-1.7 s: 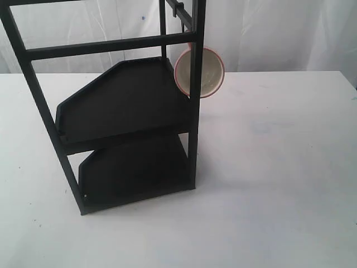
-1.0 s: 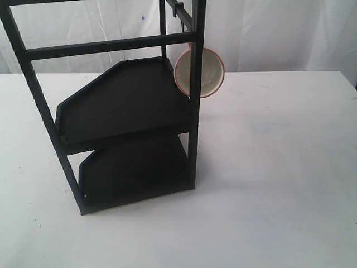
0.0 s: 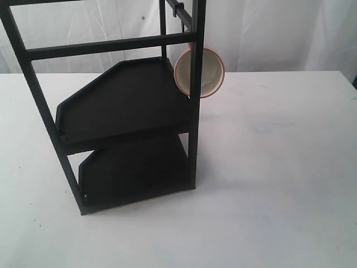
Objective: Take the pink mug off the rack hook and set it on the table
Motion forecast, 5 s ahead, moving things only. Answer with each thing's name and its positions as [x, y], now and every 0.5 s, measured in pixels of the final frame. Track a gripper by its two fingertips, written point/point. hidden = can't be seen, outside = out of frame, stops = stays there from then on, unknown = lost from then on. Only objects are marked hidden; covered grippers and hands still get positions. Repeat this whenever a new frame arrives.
robot's right gripper: outside outside [321, 117]/[321, 117] [262, 95]/[262, 95] [246, 69]/[254, 67] [223, 67]/[239, 65] [215, 79]/[230, 77] [214, 71]/[229, 70] [214, 73]/[229, 72] [218, 73]/[224, 73] [219, 73]/[223, 73]

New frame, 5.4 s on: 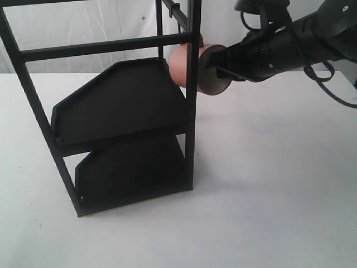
pink mug: [200, 66] [201, 60] [205, 57] [218, 52] [253, 30] [281, 69] [274, 118] [262, 162] [244, 161] [238, 154] [238, 158]
small black hook: [177, 20] [177, 20] [176, 20] [180, 30] [196, 97] [202, 88] hidden hidden hidden hidden hidden
robot's right gripper: [219, 73]/[222, 73] [222, 61]/[225, 61] [225, 59]/[228, 59] [237, 51]/[240, 50] [283, 19]/[287, 17] [307, 50]/[310, 48] [293, 110]/[296, 109] [280, 148]/[283, 147] [258, 143]/[261, 142] [256, 144]/[258, 143] [256, 148]/[258, 147]

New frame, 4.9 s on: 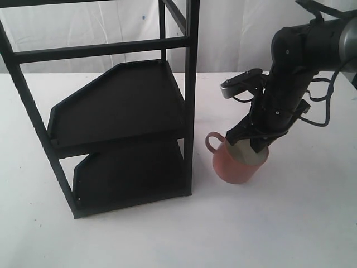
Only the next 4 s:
robot's right gripper: [256, 148]/[259, 147] [254, 151]/[256, 150] [249, 150]/[259, 146] [345, 106]/[345, 106] outside outside outside outside outside

